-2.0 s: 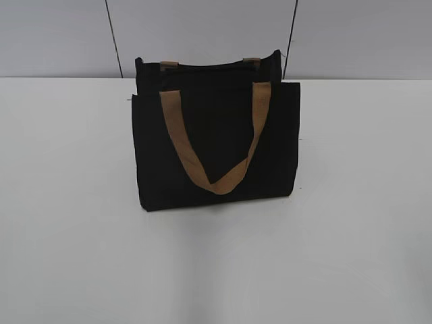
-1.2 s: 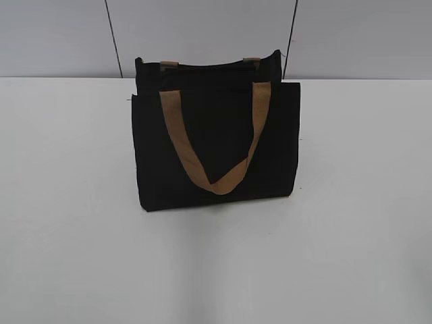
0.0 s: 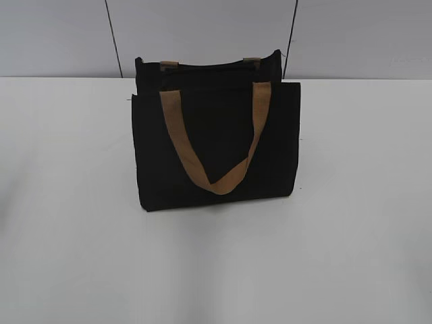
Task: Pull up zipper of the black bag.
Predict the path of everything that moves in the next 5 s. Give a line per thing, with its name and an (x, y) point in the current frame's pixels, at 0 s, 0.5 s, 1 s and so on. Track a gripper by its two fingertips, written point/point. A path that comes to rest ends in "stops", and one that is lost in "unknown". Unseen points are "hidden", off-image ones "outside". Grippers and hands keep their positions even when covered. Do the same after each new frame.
robot's left gripper: outside (3, 123)/(36, 124) (110, 145)/(129, 154) (144, 141)/(158, 152) (149, 134)/(161, 143) (155, 144)/(156, 144) (119, 72)/(120, 73) (109, 47)/(111, 47) (112, 32)/(113, 33) (112, 33)/(113, 33) (107, 33)/(108, 33)
robot's right gripper: outside outside outside outside outside outside outside outside outside (349, 162)/(370, 138) (284, 65)/(300, 54)

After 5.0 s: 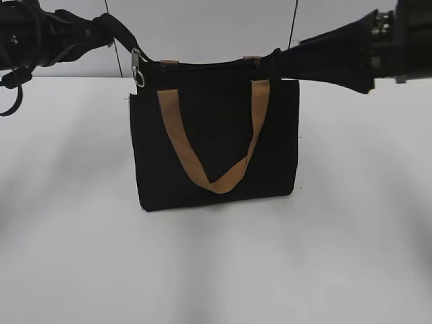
metal zipper pull: (137, 67) (137, 67) (138, 64) (140, 63) (143, 61) (138, 56) (155, 60) (208, 65) (253, 67) (263, 70) (262, 72)
robot's left gripper: (107, 33)/(108, 33) (107, 32)/(109, 32) (110, 29)/(111, 29) (113, 26)/(114, 26) (113, 30)/(114, 30) (93, 59)/(94, 59) (96, 71)/(97, 71) (88, 74)/(89, 74) (88, 74)/(89, 74) (91, 73)/(92, 73) (86, 84)/(111, 83)
robot's right gripper: (284, 65)/(300, 54) (158, 104)/(174, 91) (125, 82)/(142, 72) (130, 84)/(148, 74) (145, 77)/(146, 76) (140, 66)/(140, 66) (156, 60)/(156, 60) (222, 77)/(222, 77) (273, 67)/(273, 67) (283, 75)/(283, 75) (273, 87)/(300, 84)

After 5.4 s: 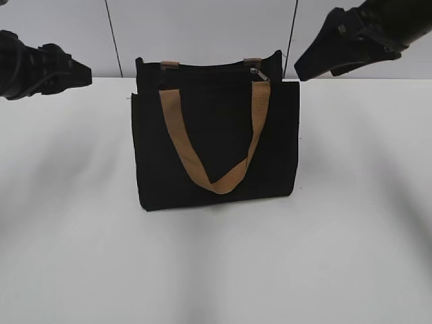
robot's left gripper: (67, 80)/(90, 76) (43, 99)/(67, 96) (36, 84)/(61, 81) (42, 86)/(66, 83) (42, 86)/(66, 83) (42, 86)/(66, 83) (44, 87)/(67, 84) (43, 86)/(67, 84) (13, 45)/(38, 40) outside outside
robot's right gripper: (298, 73)/(327, 68) (368, 157)/(401, 136) outside outside stops

